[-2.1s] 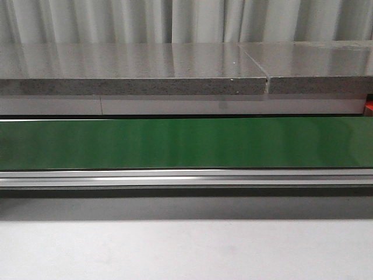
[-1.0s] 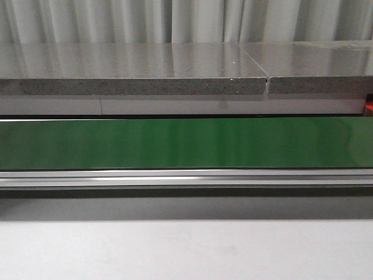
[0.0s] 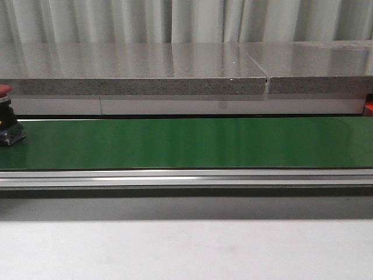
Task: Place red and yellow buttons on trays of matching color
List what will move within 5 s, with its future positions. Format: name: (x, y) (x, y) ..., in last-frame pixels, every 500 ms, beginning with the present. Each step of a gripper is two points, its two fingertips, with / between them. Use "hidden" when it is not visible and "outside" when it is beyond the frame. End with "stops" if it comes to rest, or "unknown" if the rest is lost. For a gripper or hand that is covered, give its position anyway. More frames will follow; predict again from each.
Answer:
red mushroom push button: (8, 118) (20, 115) (37, 114) (56, 114) (73, 114) (90, 114) (108, 113) (125, 113) (141, 113) (158, 113) (175, 113)
robot's right gripper: outside outside outside outside outside outside outside outside outside outside (285, 11)/(312, 10)

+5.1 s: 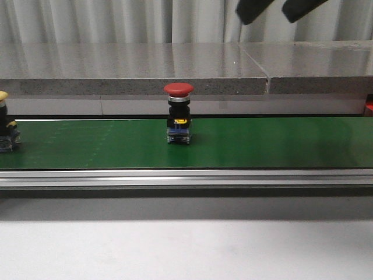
red mushroom push button: (179, 113) (197, 113) (209, 108) (263, 78) (337, 44) hidden hidden hidden hidden hidden hidden
yellow mushroom push button: (6, 124) (17, 122) (31, 121) (48, 121) (65, 121) (83, 121) (102, 121) (120, 120) (138, 120) (156, 120) (175, 120)
robot's right gripper: (255, 19)/(291, 18) (204, 61)/(239, 63) (206, 100)/(229, 97) (242, 58)/(263, 59) outside outside outside outside outside outside outside

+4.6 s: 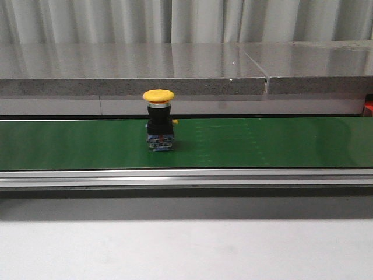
yellow mushroom push button: (160, 120) (178, 120) (197, 120) (215, 120) (232, 119) (254, 104) (305, 73) hidden hidden hidden hidden
robot's right gripper: outside outside (325, 46)/(360, 47) (262, 102)/(289, 99) (235, 102)/(262, 98) (237, 94)/(256, 92) (298, 54)/(323, 57) outside outside stops

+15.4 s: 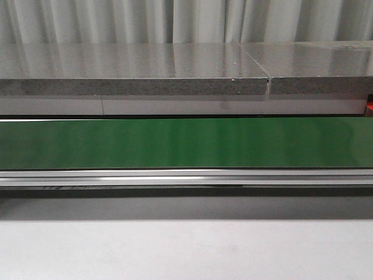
red mushroom push button: hidden (2, 136) (8, 122) (21, 120) (35, 118) (51, 118) (67, 118) (85, 117) (102, 117) (119, 117) (133, 117)

